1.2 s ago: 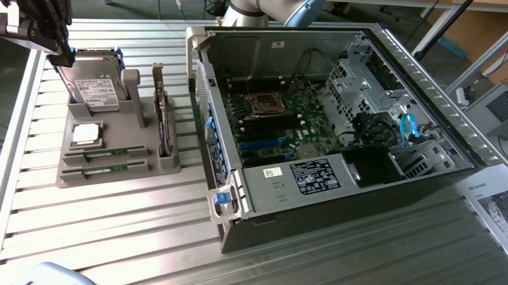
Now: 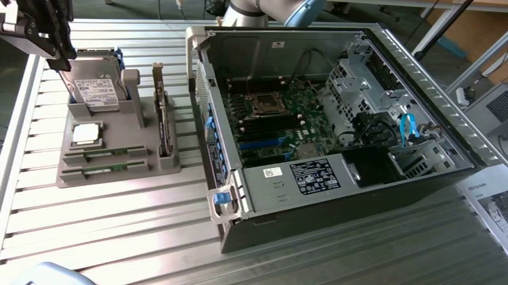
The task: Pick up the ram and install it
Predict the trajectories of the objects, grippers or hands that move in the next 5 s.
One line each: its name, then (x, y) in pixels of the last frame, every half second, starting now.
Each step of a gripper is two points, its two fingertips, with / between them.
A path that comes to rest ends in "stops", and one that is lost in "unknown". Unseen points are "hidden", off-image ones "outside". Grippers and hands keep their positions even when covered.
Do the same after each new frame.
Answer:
black robot gripper: (64, 70)/(72, 56) (65, 70)/(73, 56) (66, 70)/(74, 57) (67, 70)/(75, 57) (68, 70)/(75, 57) (70, 74)/(77, 60) (72, 77)/(79, 64) (74, 81)/(80, 67) (75, 84)/(82, 71) (78, 88)/(84, 74) (80, 92)/(85, 78)

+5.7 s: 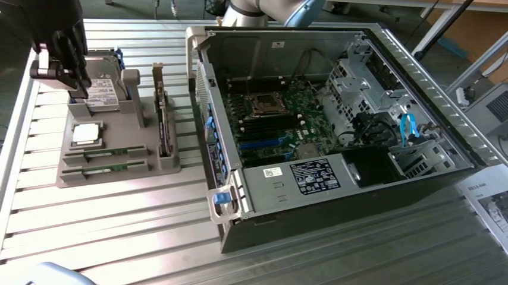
black robot gripper: (83, 97)/(88, 84) (84, 100)/(89, 87) (85, 103)/(90, 90) (87, 106)/(91, 92) (88, 109)/(93, 95) (90, 113)/(94, 99) (92, 117)/(96, 104) (94, 122)/(98, 108) (95, 126)/(99, 112) (95, 129)/(99, 115) (95, 132)/(99, 118)

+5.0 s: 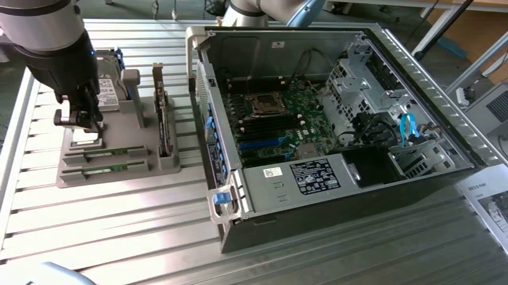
black robot gripper: (95, 132)/(99, 118) (95, 136)/(99, 121) (94, 138)/(98, 124) (94, 140)/(98, 126) (94, 141)/(98, 127) (94, 143)/(98, 129) (95, 144)/(99, 130) (95, 144)/(99, 130) (96, 145)/(99, 131) stops

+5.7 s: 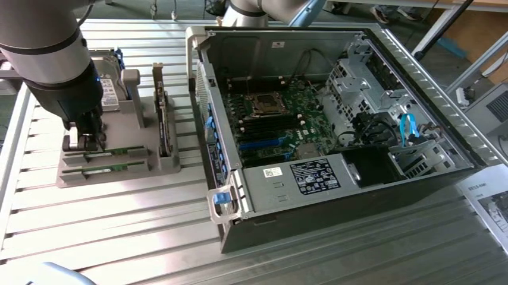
black robot gripper: (98, 150)/(102, 136) (98, 152)/(102, 137) (98, 153)/(102, 139) (99, 156)/(102, 142) (99, 159)/(103, 145) (100, 160)/(103, 146) (100, 161)/(103, 147) (101, 162)/(103, 148) stops

